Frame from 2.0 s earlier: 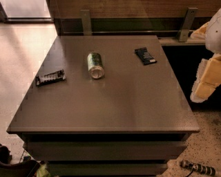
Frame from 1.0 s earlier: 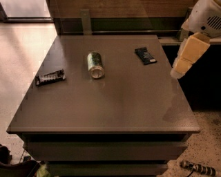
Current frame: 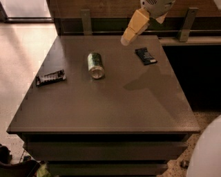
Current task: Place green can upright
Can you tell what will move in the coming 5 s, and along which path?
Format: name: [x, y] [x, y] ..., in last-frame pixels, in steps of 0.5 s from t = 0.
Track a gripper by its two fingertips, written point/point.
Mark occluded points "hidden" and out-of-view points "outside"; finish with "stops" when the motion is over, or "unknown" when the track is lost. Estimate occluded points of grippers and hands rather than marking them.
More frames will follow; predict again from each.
robot gripper: [124, 43]/[160, 22] [117, 39]/[158, 23] [115, 38]/[157, 23] [105, 38]/[149, 27] [95, 39]/[140, 32] [87, 41]/[133, 38] [82, 47]/[127, 45] [85, 57]/[129, 56] [83, 60]/[128, 58] [80, 59]/[125, 54] [78, 60]/[122, 54]

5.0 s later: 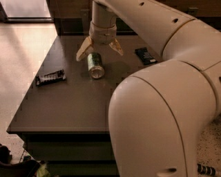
green can: [96, 65] [96, 65] [96, 65] [102, 64] [102, 64] [103, 61] [104, 58] [108, 51] [109, 42] [108, 37] [105, 39]
robot gripper: [78, 60]/[122, 54] [79, 61]/[121, 57] [86, 65]/[115, 62] [93, 68]/[110, 63] [92, 68]/[109, 64] [93, 64]/[111, 60] [95, 61]/[112, 56] [98, 53]/[114, 48] [100, 44]/[112, 38] [100, 39]/[109, 32] [97, 43]/[105, 35]

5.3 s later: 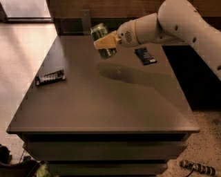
green can: [104, 41] [101, 45] [100, 49] [100, 52] [100, 55] [99, 57] [99, 58] [100, 59] stops
robot gripper: [96, 45]/[103, 37] [93, 50]/[100, 41] [93, 54]/[99, 45] [93, 57]/[100, 48] [94, 60]/[100, 50] [93, 62]/[100, 52] [93, 62]/[99, 53] [94, 63]/[100, 54] [94, 64]/[100, 54] [94, 64]/[100, 54] [93, 65]/[100, 55]

